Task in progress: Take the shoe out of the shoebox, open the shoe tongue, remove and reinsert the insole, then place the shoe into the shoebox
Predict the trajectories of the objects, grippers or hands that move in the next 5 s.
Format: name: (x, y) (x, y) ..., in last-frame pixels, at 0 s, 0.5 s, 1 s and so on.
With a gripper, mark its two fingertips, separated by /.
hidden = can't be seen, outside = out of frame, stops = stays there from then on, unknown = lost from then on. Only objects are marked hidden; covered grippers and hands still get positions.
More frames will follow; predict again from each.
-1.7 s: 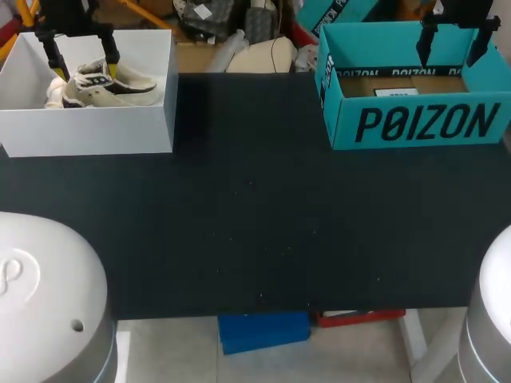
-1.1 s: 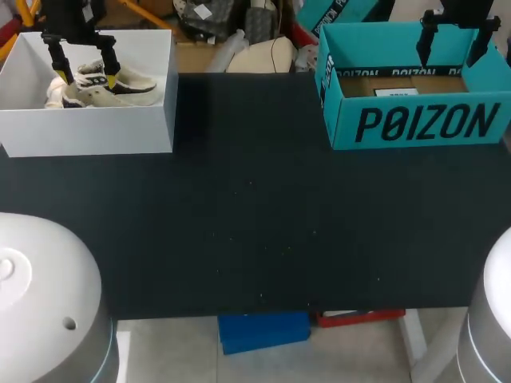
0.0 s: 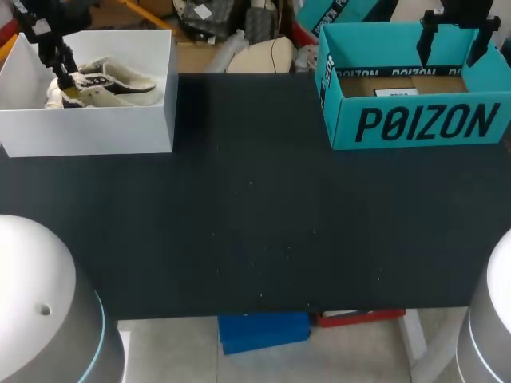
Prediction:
black and cream sneaker: (101, 108) (101, 108) (101, 108) (101, 108) (101, 108) (101, 108) (101, 108) (100, 103) (99, 97) (98, 67) (130, 93)
robot's left gripper: (85, 59)/(90, 84) (84, 60)/(88, 84) (85, 61)/(88, 81) (97, 61)/(98, 72) (108, 71)/(108, 81) (112, 87)/(111, 95) (114, 99)/(113, 107) (114, 105)/(114, 108) (117, 91)/(116, 92) (116, 50)/(116, 50) (143, 52)/(143, 52)

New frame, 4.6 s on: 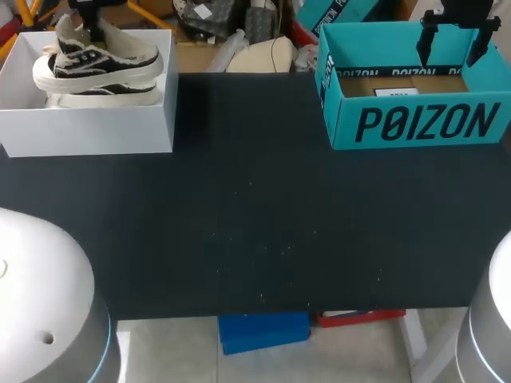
black and cream sneaker: (98, 61) (138, 102) (179, 143) (218, 184) (230, 196) (240, 205) stops
robot's left gripper: (116, 44)/(116, 44) (156, 65)/(156, 65) (200, 116)/(200, 117) (244, 168)/(244, 169) (260, 188)/(260, 189) (271, 180)/(271, 193) (255, 152)/(251, 178) (220, 135)/(213, 161) (183, 140)/(176, 167) (180, 142)/(174, 171) (180, 142)/(174, 171)

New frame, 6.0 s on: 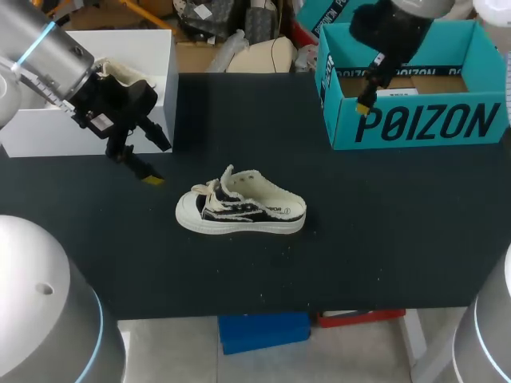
robot's left gripper: (180, 142)/(173, 171) (180, 142)/(173, 171) (180, 142)/(173, 171) (180, 142)/(173, 171) (180, 142)/(173, 171) (180, 142)/(173, 171) (180, 142)/(173, 171) (180, 142)/(173, 171) (180, 142)/(173, 171) (180, 142)/(173, 171) (188, 138)/(191, 163)
robot's right gripper: (361, 111)/(379, 87) (339, 151)/(350, 117) (326, 168)/(334, 134) (314, 186)/(317, 153) (318, 189)/(320, 155) (311, 207)/(311, 175) (296, 218)/(298, 186) (287, 226)/(289, 195) (282, 229)/(283, 199) (280, 228)/(280, 202) (280, 228)/(280, 202)

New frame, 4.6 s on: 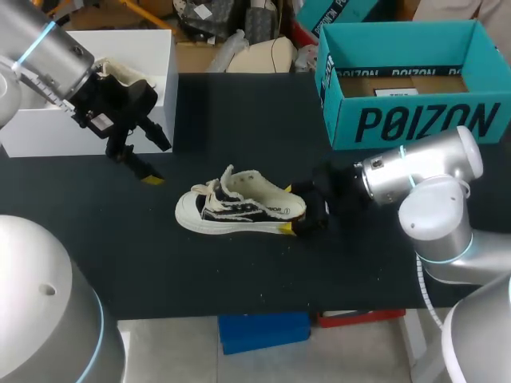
robot's left gripper: (180, 142)/(173, 171) (192, 140)/(199, 163) (195, 149)/(215, 165) (198, 151)/(227, 163) (202, 163)/(242, 167) (203, 168)/(247, 163) (207, 163)/(250, 158) (202, 171)/(244, 167) (223, 172)/(243, 170) (237, 170)/(238, 170) (215, 159)/(216, 159)

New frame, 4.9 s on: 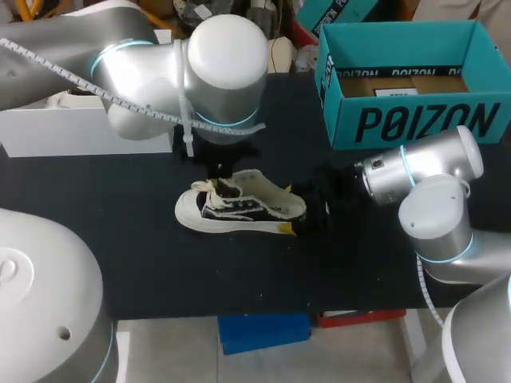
robot's left gripper: (221, 159)/(222, 159) (198, 163)/(199, 163) (190, 171)/(191, 171) (180, 168)/(198, 167) (181, 133)/(214, 136) (220, 135)/(241, 154) (227, 134)/(236, 163) (255, 141)/(255, 149) (264, 149)/(264, 149) (261, 159)/(261, 159) (266, 175)/(266, 175)

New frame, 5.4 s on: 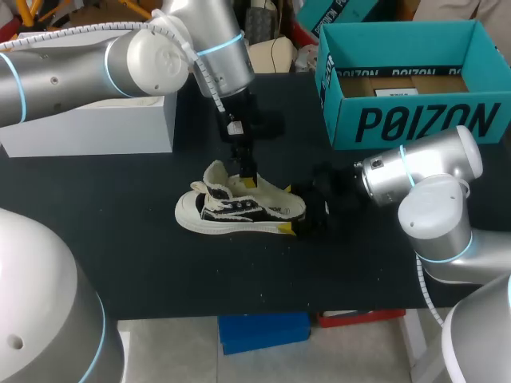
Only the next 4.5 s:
robot's left gripper: (271, 180)/(271, 180) (270, 181)/(270, 181) (272, 194)/(272, 194) (269, 209)/(269, 209) (271, 218)/(271, 218) (274, 220)/(274, 220) (273, 214)/(272, 220) (268, 214)/(268, 223) (262, 211)/(261, 221) (257, 203)/(256, 215)

